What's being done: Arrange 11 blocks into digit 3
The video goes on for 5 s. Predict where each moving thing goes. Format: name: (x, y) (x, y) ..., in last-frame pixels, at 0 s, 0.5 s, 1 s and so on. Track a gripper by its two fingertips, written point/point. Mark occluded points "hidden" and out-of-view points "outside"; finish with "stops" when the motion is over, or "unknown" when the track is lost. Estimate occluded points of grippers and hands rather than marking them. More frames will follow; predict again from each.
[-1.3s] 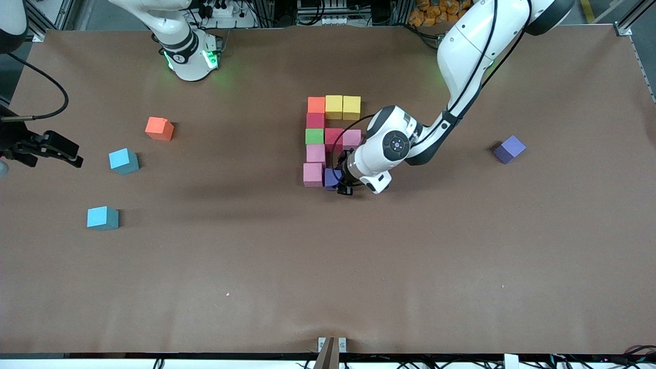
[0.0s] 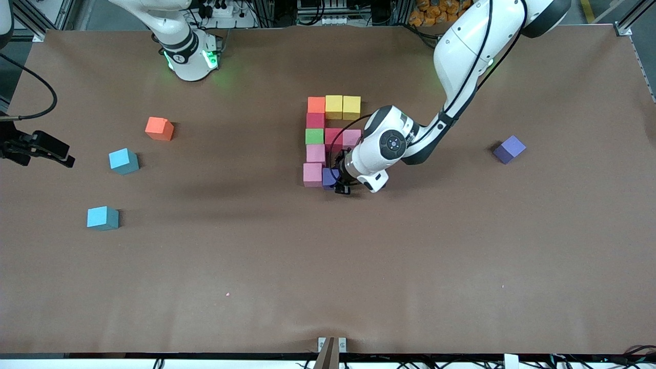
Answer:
robot's left gripper: (333, 187)/(332, 172) (334, 192)/(333, 167) (338, 196)/(337, 170) (368, 197)/(375, 171) (426, 192)/(445, 173) (472, 169)/(498, 159) (504, 162)/(529, 149) (511, 155)/(529, 138) (505, 156)/(523, 138) (501, 155)/(518, 138) (504, 156)/(515, 145)

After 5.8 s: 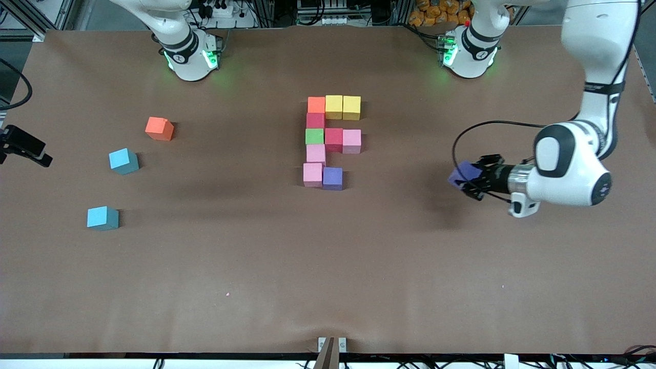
purple block: (464, 176) (419, 183) (373, 191) (358, 187) (357, 180) (355, 175) stops
robot's left gripper: (459, 182)/(467, 167) (403, 195)/(407, 178) (364, 205)/(362, 188) (351, 195)/(348, 179) (356, 187)/(353, 171) (353, 182)/(351, 166) (353, 183)/(351, 167) (351, 183)/(350, 168) (348, 184)/(347, 168) (348, 186)/(347, 166) (338, 184)/(337, 158)
robot's right gripper: (6, 160)/(48, 163) (1, 159)/(43, 163) outside/(36, 162) outside/(39, 164) outside/(37, 168) outside/(37, 169) outside/(35, 170) outside/(42, 172) stops

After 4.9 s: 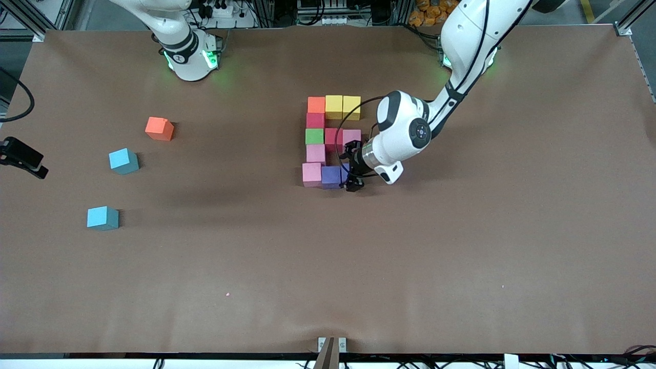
robot's left gripper: (341, 185)/(340, 160) (338, 182)/(337, 155) (369, 184)/(375, 158) (402, 173)/(419, 151) (465, 152)/(496, 136) (521, 133)/(557, 120) (555, 130)/(593, 122) (559, 127)/(598, 120) stops
robot's right gripper: outside/(44, 175) (3, 175)/(48, 178) (5, 175)/(49, 178) (8, 178)/(52, 181) (8, 179)/(52, 181) (8, 179)/(52, 182) (10, 179)/(54, 182) (9, 179)/(53, 182) (9, 179)/(53, 182) (11, 180)/(54, 183) (17, 179)/(60, 182)

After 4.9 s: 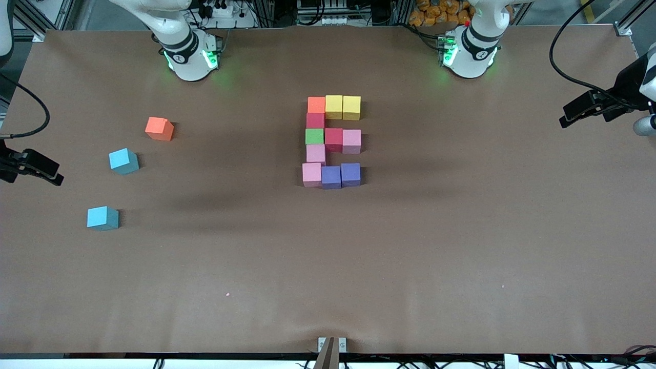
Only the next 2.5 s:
robot's right gripper: (17, 179)/(59, 182) (23, 173)/(65, 175) (14, 165)/(57, 168) stops

